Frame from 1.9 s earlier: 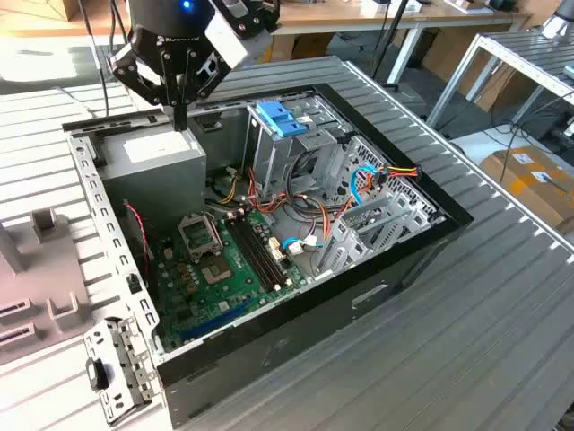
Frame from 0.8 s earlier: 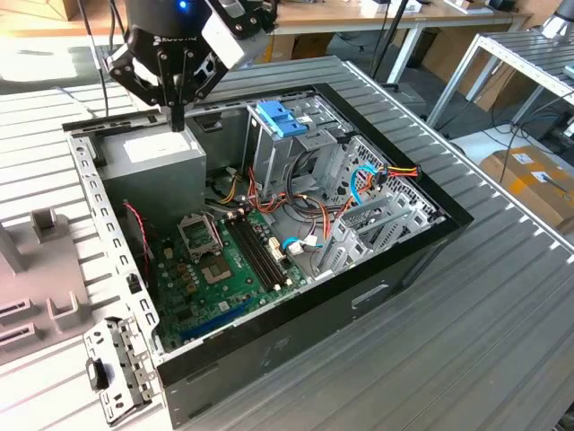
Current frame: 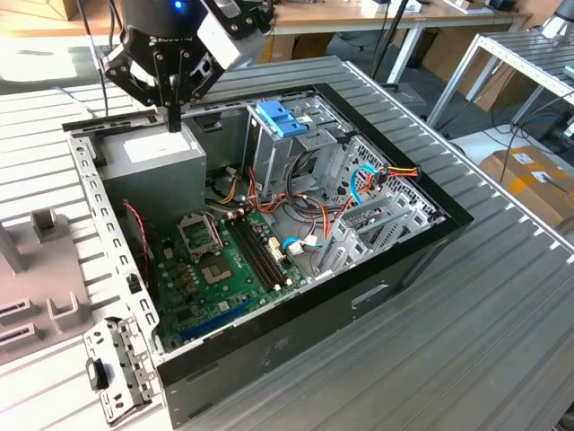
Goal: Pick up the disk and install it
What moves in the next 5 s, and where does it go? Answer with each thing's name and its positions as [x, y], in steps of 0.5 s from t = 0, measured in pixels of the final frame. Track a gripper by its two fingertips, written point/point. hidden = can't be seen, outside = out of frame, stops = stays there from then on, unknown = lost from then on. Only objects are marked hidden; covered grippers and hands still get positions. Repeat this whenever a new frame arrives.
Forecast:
gripper: [176, 130]/[176, 130] [174, 130]/[174, 130] [173, 130]/[173, 130] [172, 131]/[171, 131] [171, 131]/[170, 131] [170, 131]/[169, 131] [169, 131]/[168, 131] [167, 132]/[166, 132] stops

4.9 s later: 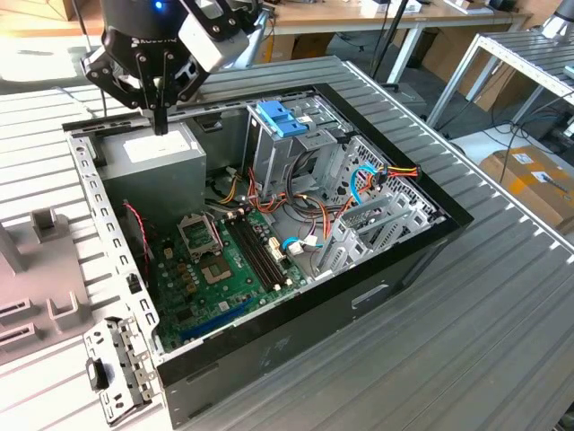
gripper: [163, 133]/[162, 133] [161, 133]/[160, 133] [159, 133]/[158, 134] [157, 134]/[156, 134] [154, 134]/[154, 135] [152, 135]/[152, 135] [151, 135]/[150, 135] [149, 136]/[148, 136] [146, 136]/[145, 137] [143, 137]/[143, 137] [140, 138]/[140, 138]

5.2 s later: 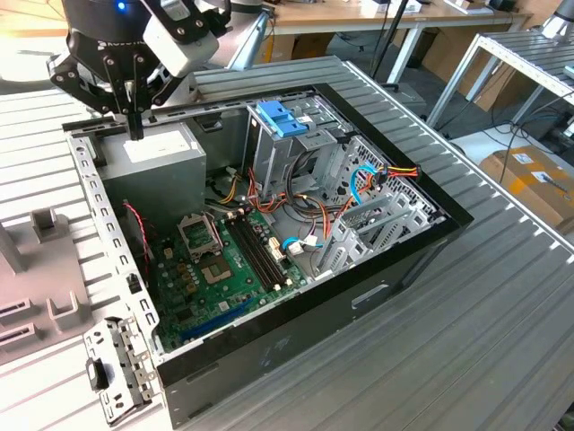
gripper: [139, 138]/[139, 138] [137, 138]/[136, 139] [134, 139]/[133, 139] [132, 140]/[131, 140] [129, 140]/[129, 140] [127, 141]/[126, 141] [124, 141]/[124, 141] [121, 142]/[121, 142] [118, 143]/[117, 143] [115, 143]/[114, 144] [112, 144]/[111, 144]

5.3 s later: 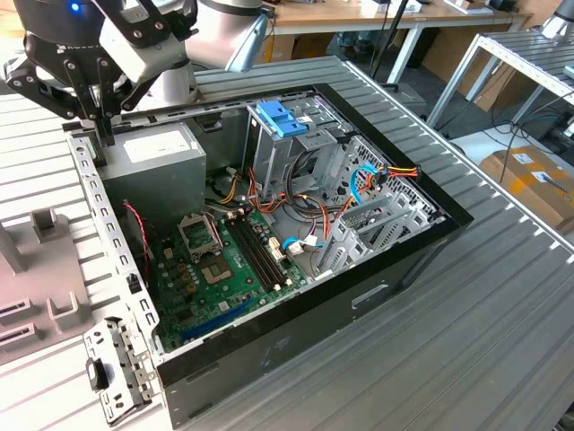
gripper: [111, 144]/[110, 144] [108, 145]/[107, 145] [106, 145]/[105, 146] [104, 146]/[103, 146] [101, 147]/[100, 147] [98, 147]/[98, 147] [96, 148]/[96, 148] [94, 148]/[94, 148] [92, 149]/[91, 149] [88, 149]/[88, 150] [85, 150]/[84, 150]

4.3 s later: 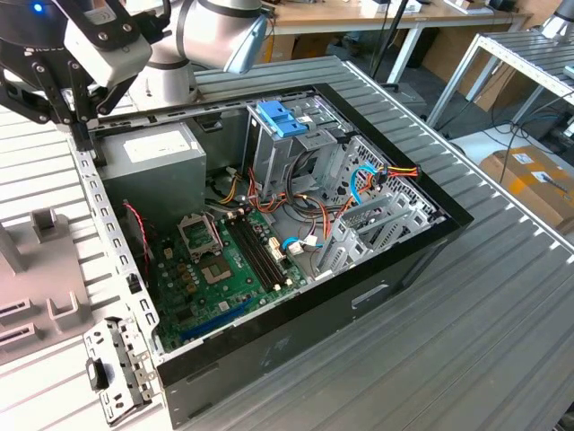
gripper: [90, 149]/[89, 149] [86, 150]/[86, 150] [83, 150]/[83, 151] [81, 151]/[81, 151] [79, 151]/[78, 152] [76, 152]/[75, 152] [73, 153]/[72, 153] [71, 153]/[70, 153] [68, 154]/[67, 154] [65, 155]/[64, 155] [61, 155]/[61, 156]

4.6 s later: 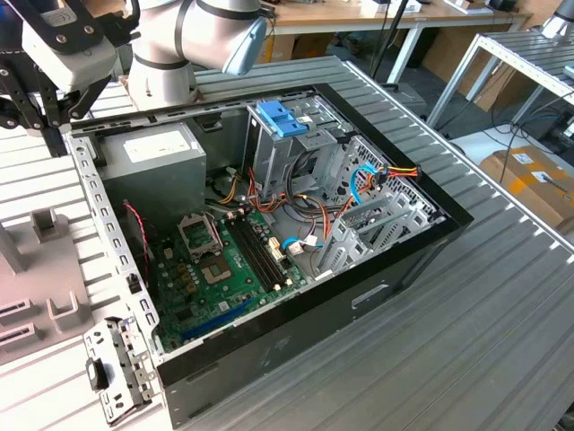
gripper: [64, 155]/[63, 155] [61, 156]/[60, 156] [58, 156]/[58, 156] [55, 157]/[54, 157] [53, 157]/[53, 157] [52, 158]/[51, 158] [51, 158]/[50, 158] [49, 158]/[48, 158] [48, 159]/[47, 159] [45, 159]/[45, 159] [42, 160]/[42, 160]

